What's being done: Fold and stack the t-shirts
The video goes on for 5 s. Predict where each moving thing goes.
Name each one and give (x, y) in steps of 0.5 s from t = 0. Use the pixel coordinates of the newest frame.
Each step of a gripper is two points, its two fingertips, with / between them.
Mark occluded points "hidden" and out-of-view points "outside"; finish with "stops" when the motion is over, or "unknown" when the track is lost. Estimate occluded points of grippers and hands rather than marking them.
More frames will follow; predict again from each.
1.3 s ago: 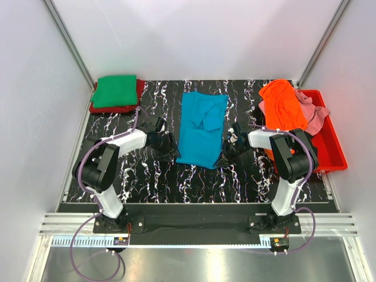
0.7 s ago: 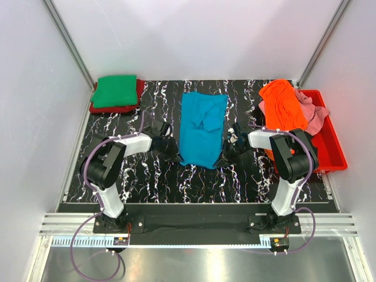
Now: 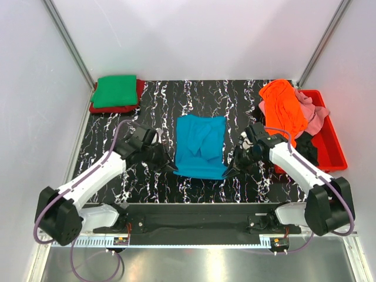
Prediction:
teal t-shirt: (200, 147) (200, 144) (200, 141) (200, 140) (200, 140) (202, 141) (189, 132) (149, 105) (132, 91) (119, 78) (116, 83)
robot's left gripper: (177, 169)/(177, 169) (176, 145)/(177, 145) (176, 120)/(187, 109) (163, 124)/(177, 117) (172, 126)/(186, 121) (184, 128)/(193, 126) (179, 119)/(179, 119) (147, 87)/(148, 87) (128, 75)/(128, 75) (114, 62)/(114, 62) (105, 66)/(105, 66)
robot's right gripper: (224, 176)/(224, 176) (223, 150)/(224, 150) (216, 117)/(230, 126) (224, 130)/(240, 139) (229, 150)/(247, 159) (231, 159)/(249, 168) (232, 161)/(249, 170) (230, 161)/(247, 170) (228, 160)/(244, 168) (227, 160)/(242, 169) (226, 161)/(241, 171)

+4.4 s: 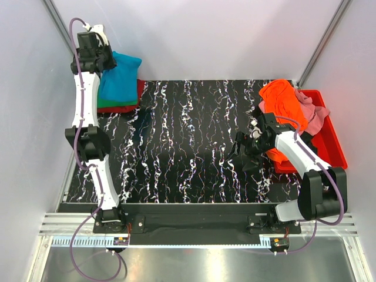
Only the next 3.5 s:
teal t-shirt: (119, 78) (116, 82) (115, 89) stops
robot's left gripper: (114, 62)/(114, 62) (105, 65)/(106, 65) (91, 76)/(108, 72) (73, 76)/(89, 66) (106, 63)/(125, 51) (128, 125)/(148, 119) (140, 147)/(157, 146) (153, 160)/(169, 156)
robot's right gripper: (227, 160)/(242, 169) (226, 161)/(241, 171) (224, 153)/(239, 166) (222, 138)/(236, 151) (222, 129)/(237, 140) (228, 133)/(242, 142) (230, 149)/(244, 158) (232, 144)/(246, 153)

